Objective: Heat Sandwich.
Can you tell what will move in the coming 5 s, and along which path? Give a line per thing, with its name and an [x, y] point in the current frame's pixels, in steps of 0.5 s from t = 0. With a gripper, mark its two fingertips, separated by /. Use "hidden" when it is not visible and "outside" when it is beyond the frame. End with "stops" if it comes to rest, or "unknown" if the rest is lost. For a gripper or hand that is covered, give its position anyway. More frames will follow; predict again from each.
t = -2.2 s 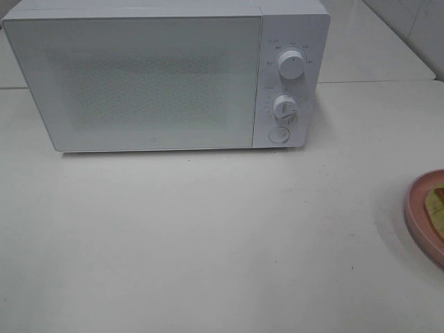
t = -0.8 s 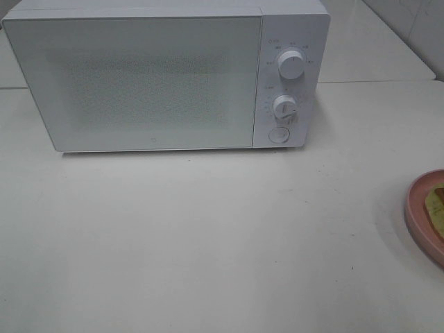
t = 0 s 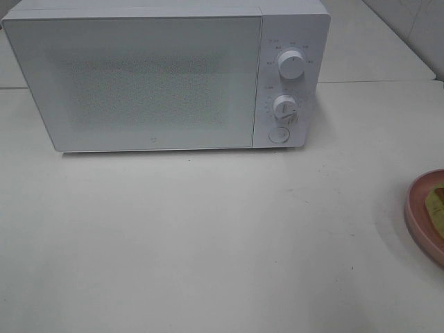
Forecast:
black robot gripper: outside outside outside [355, 87]/[361, 90] [337, 104]/[343, 107] [307, 133]/[314, 134] [285, 156]/[291, 157] [293, 156]/[297, 159] [300, 156]/[302, 162] [303, 154]/[303, 161] [297, 149]/[297, 156]

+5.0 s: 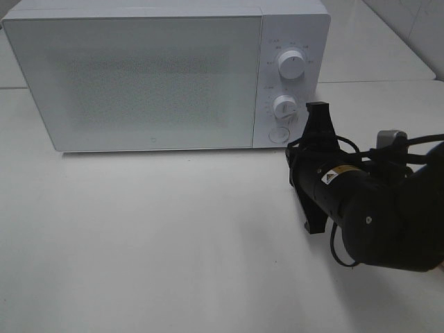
white microwave door: [142, 85] [142, 85] [142, 85] [142, 85] [142, 87] [134, 103] [100, 141] [81, 151] stops
black robot gripper: [297, 149]/[297, 156] [286, 139]/[286, 146] [280, 135]/[280, 140] [280, 133]/[280, 138] [279, 132]/[279, 138] [278, 131]/[278, 137] [278, 132]/[278, 137] [279, 131]/[279, 137] [286, 132]/[286, 138] [281, 137]/[286, 144] [267, 144]/[282, 154]

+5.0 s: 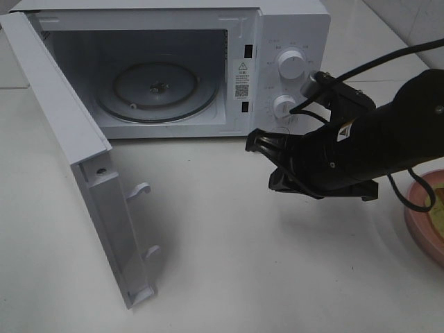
black robot gripper: [267, 144]/[282, 154] [290, 155]/[314, 158] [313, 166]/[346, 163] [342, 175]/[383, 165] [397, 173]/[441, 160] [399, 193]/[438, 172] [395, 203]/[433, 181] [396, 213]/[432, 190] [401, 223]/[431, 199] [413, 228]/[430, 211] [421, 228]/[429, 216]

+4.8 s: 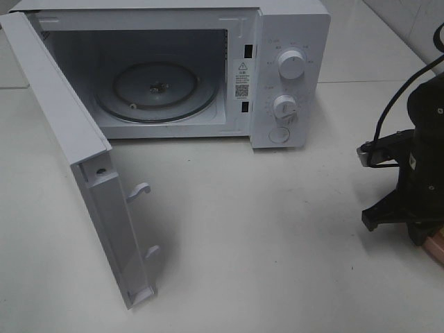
pink plate with sandwich: [443, 219] [443, 214] [443, 212] [443, 208] [443, 205] [428, 204] [397, 200] [362, 196] [327, 192] [294, 187] [274, 183]
black robot gripper: [420, 230]/[429, 218] [422, 225]/[429, 214] [418, 225]/[425, 214] [416, 226]/[423, 215] [415, 226]/[421, 215] [399, 230]/[404, 218] [380, 229]/[384, 218] [362, 228]/[363, 217] [343, 228]/[343, 216] [327, 220]/[329, 208] [318, 213]/[320, 201]

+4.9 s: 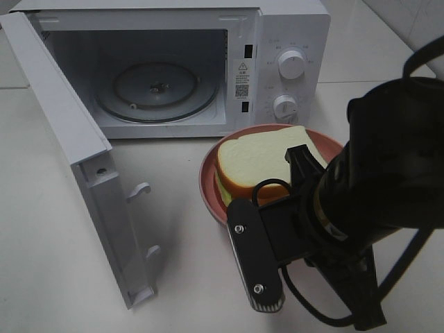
pink plate with sandwich: [277, 183] [265, 182] [253, 180] [234, 168] [214, 154] [194, 140] [174, 128] [156, 116] [145, 109] [143, 100] [143, 93]
black robot gripper: [319, 214]/[322, 202] [312, 208]/[315, 195] [304, 201]/[307, 189] [287, 187]/[290, 175] [267, 171]/[270, 159] [247, 156]/[250, 144] [225, 141]/[228, 130] [203, 128]/[206, 117] [187, 120]/[190, 110] [176, 112]/[178, 102] [168, 106]/[170, 96]

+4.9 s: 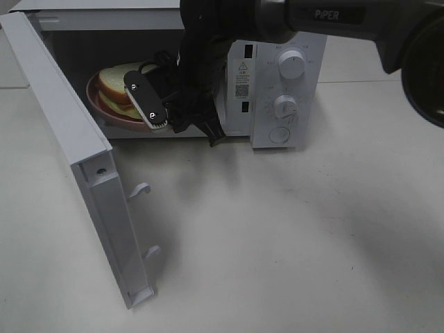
pink plate with sandwich: [143, 94] [145, 85] [150, 80] [151, 79] [151, 88] stops
black robot gripper: [169, 108]/[171, 98] [164, 101]/[166, 91] [164, 96]/[165, 87] [163, 96]/[164, 85] [163, 105]/[164, 80] [171, 107]/[171, 76] [183, 110]/[183, 75] [199, 117]/[198, 75] [223, 139]/[223, 83] [252, 160]/[257, 103] [280, 180]/[292, 124]

